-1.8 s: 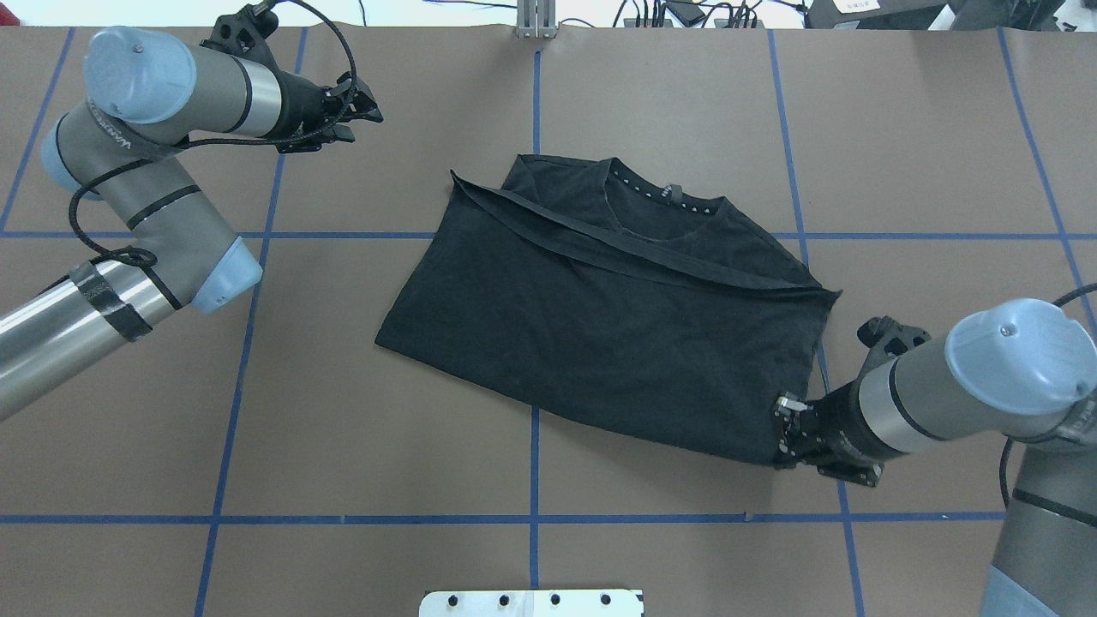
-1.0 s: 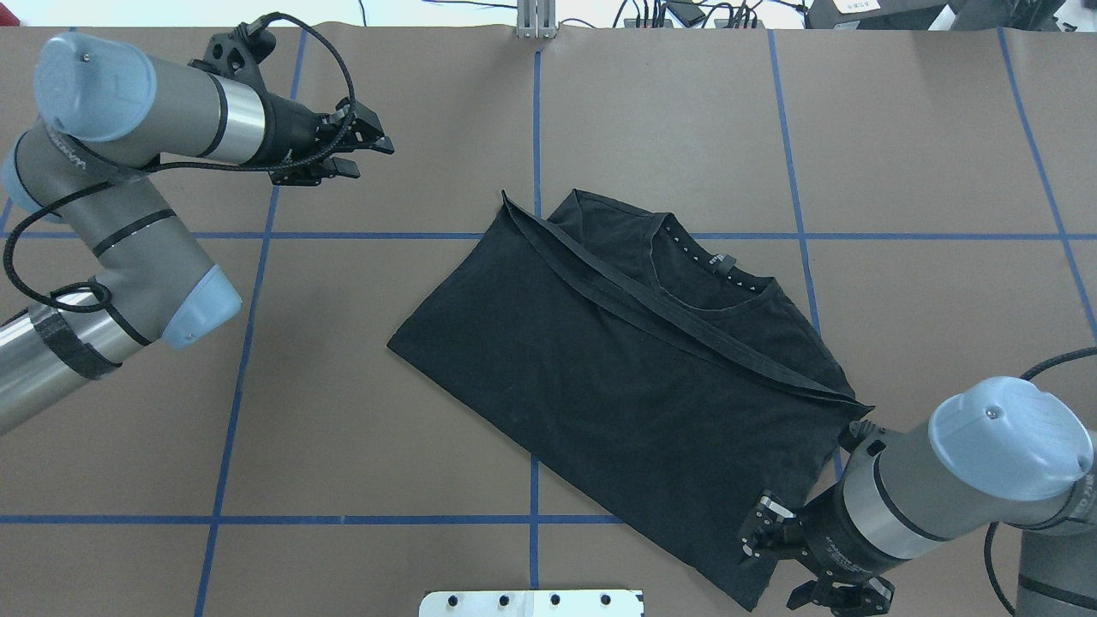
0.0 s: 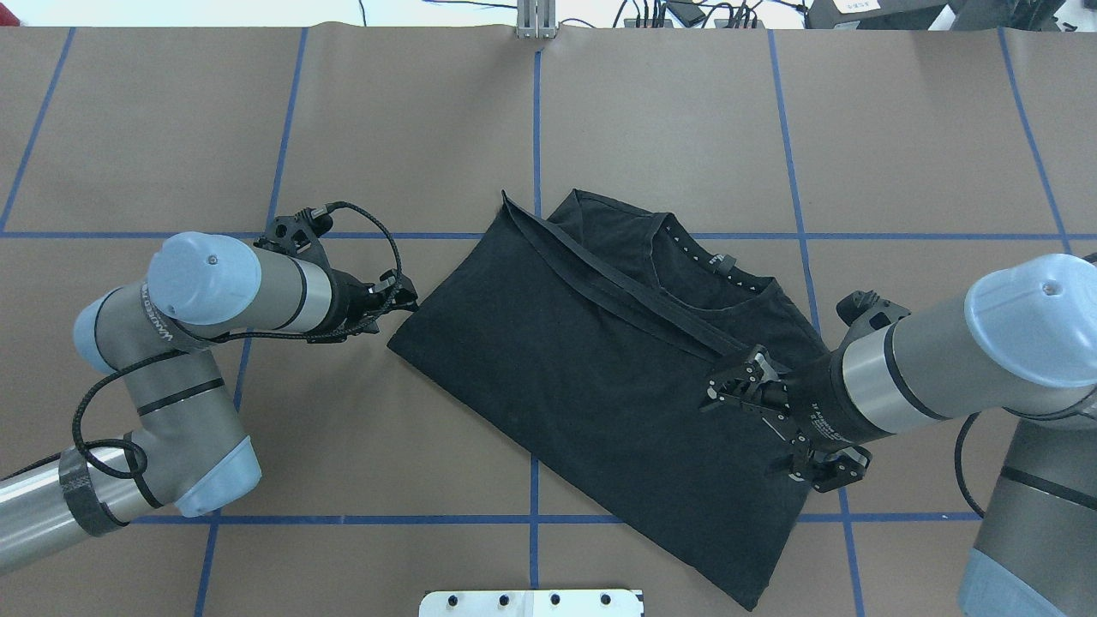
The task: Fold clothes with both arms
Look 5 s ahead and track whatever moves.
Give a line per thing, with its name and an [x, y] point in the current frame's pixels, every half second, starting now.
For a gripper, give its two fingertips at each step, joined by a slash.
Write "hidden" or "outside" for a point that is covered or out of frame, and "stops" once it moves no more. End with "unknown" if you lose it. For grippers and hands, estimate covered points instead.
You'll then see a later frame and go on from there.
black t-shirt: [638, 382] [638, 382] [638, 382] [638, 382] [630, 378] [609, 366] [595, 353] [577, 317] [559, 280] [548, 259] [548, 259]
robot's left gripper: [379, 333]/[415, 314] [380, 337]/[414, 319] [385, 346]/[416, 329] [390, 351]/[416, 336] [400, 344]/[404, 342] [394, 308]/[395, 308] [393, 176]/[394, 176] [445, 87]/[447, 86] [441, 65]/[443, 65] [406, 42]/[445, 30] [377, 64]/[422, 50]
robot's right gripper: [705, 405]/[765, 465] [707, 403]/[766, 462] [707, 402]/[766, 461] [707, 402]/[766, 461] [706, 402]/[766, 461] [707, 397]/[765, 456] [711, 383]/[767, 443] [707, 367]/[762, 426] [688, 355]/[741, 413] [649, 348]/[700, 399] [629, 375]/[690, 406]

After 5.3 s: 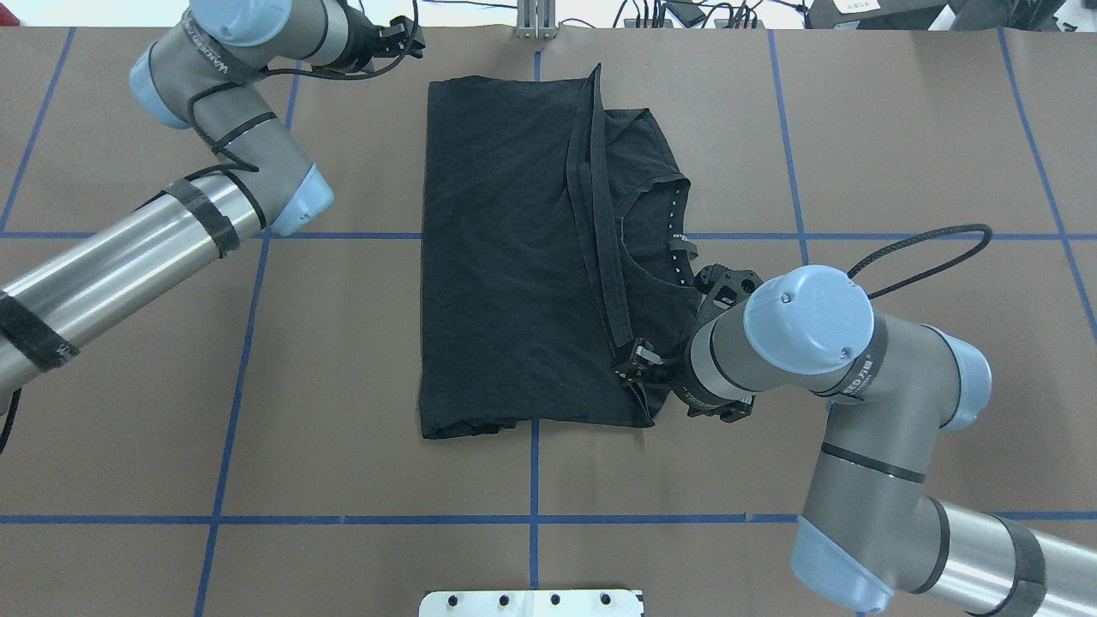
black t-shirt: [548, 259] [548, 259] [548, 259] [548, 259] [553, 262] [567, 279] stops
robot's left gripper: [362, 80]/[406, 66] [351, 91]/[395, 77] [347, 98]/[390, 84] [346, 101]/[389, 87] [346, 101]/[389, 87] [347, 102]/[391, 87] [348, 101]/[391, 86] [347, 98]/[391, 82] [337, 110]/[379, 95] stops
robot's right gripper: [623, 397]/[684, 413] [630, 416]/[672, 408] [626, 403]/[661, 391] [633, 387]/[645, 383] [645, 378]/[646, 378] [678, 411]/[679, 411] [675, 423]/[710, 419] [624, 392]/[690, 387] [624, 369]/[684, 360] [645, 370]/[681, 363] [653, 369]/[687, 361]

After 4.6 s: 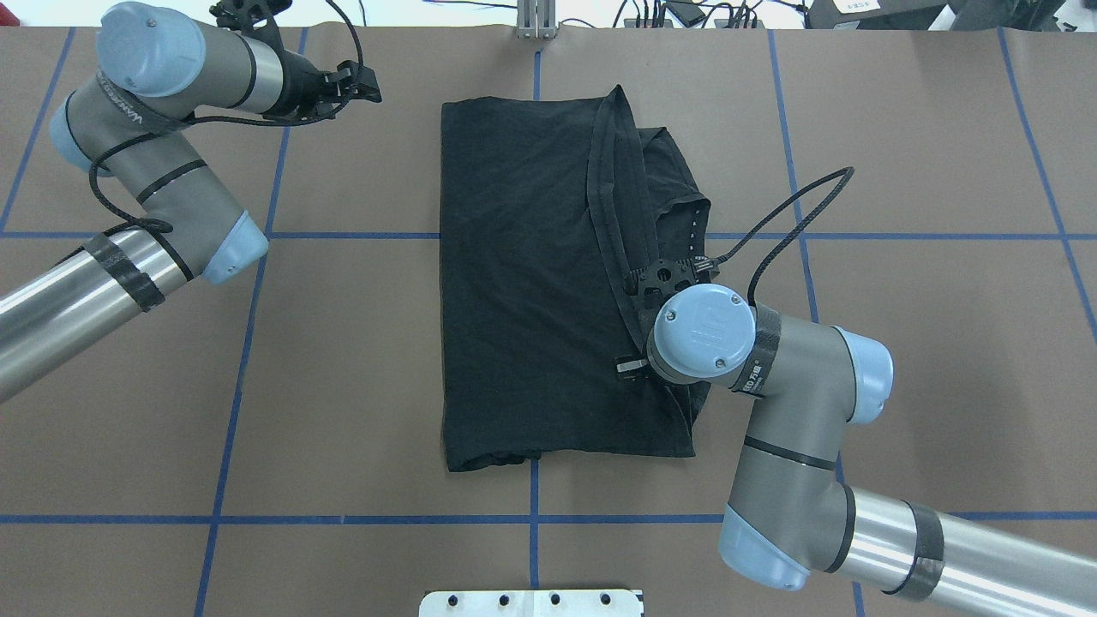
robot's right gripper: [646, 371]/[680, 363] [655, 368]/[689, 359] [715, 378]/[749, 368] [693, 370]/[732, 369] [649, 380]/[692, 411] [666, 388]/[706, 427] [668, 391]/[708, 429] [669, 393]/[707, 429] [673, 398]/[700, 423] [684, 409]/[685, 410] [681, 411]/[682, 412]

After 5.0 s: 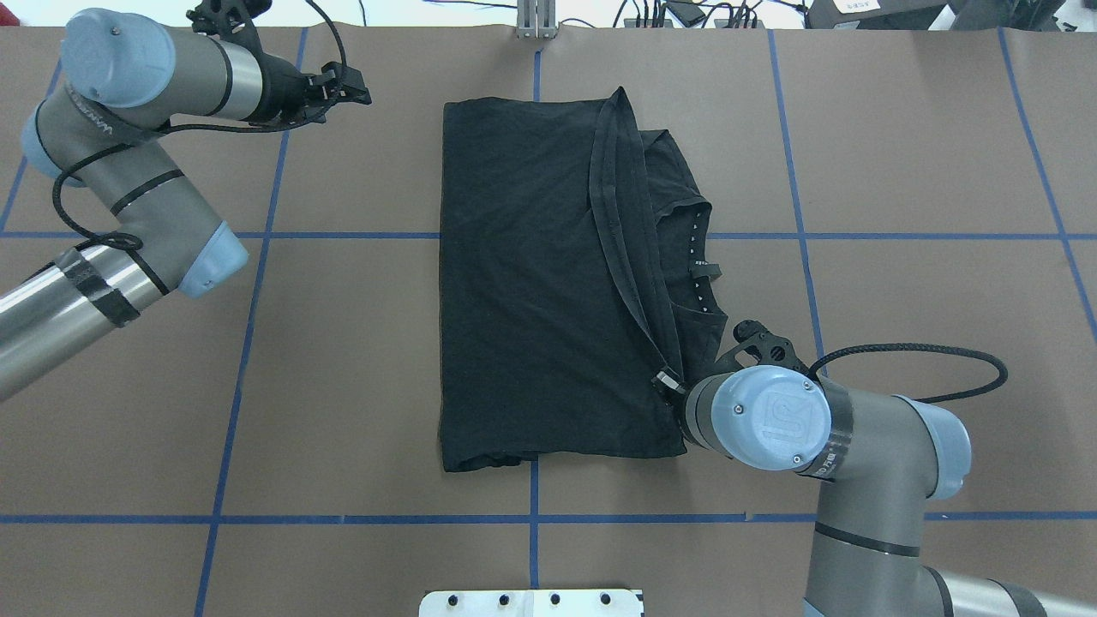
black t-shirt: [571, 284] [580, 295] [588, 305] [588, 306] [588, 307] [588, 307] [588, 307] [589, 307] [593, 313] [601, 324] [599, 290]
robot's left gripper: [326, 116]/[368, 99] [321, 199]/[358, 169] [383, 353]/[416, 317] [416, 463]/[453, 433] [434, 507]/[469, 480] [447, 506]/[479, 481] [457, 502]/[477, 486] [471, 492]/[472, 491] [475, 487]/[475, 486] [486, 477]/[487, 477] [473, 310]/[474, 309]
robot's right gripper: [681, 411]/[682, 411] [701, 423]/[702, 424] [705, 430]/[706, 431] [704, 432]/[706, 432] [703, 434]/[704, 435] [703, 435]/[704, 436] [704, 434]/[705, 435] [707, 434]/[708, 435] [708, 434]/[709, 435] [723, 434]/[724, 435] [721, 313]/[722, 314]

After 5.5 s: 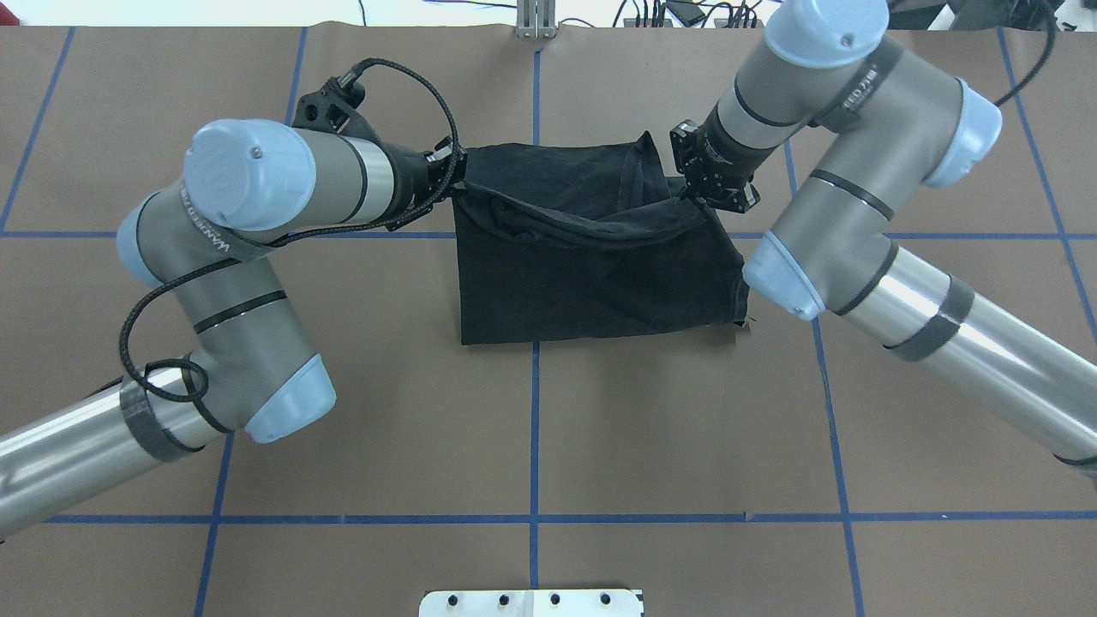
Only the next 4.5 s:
black t-shirt: [596, 247] [593, 239] [589, 232] stops
robot's left gripper: [458, 177]/[459, 176] [428, 106]/[440, 96] [394, 91]/[441, 54] [343, 80]/[401, 63] [92, 49]/[156, 68] outside outside outside outside outside
robot's right gripper: [684, 192]/[685, 193] [648, 107]/[661, 118] [625, 55]/[670, 91] [725, 43]/[777, 74] [992, 95]/[1052, 109] outside outside stops

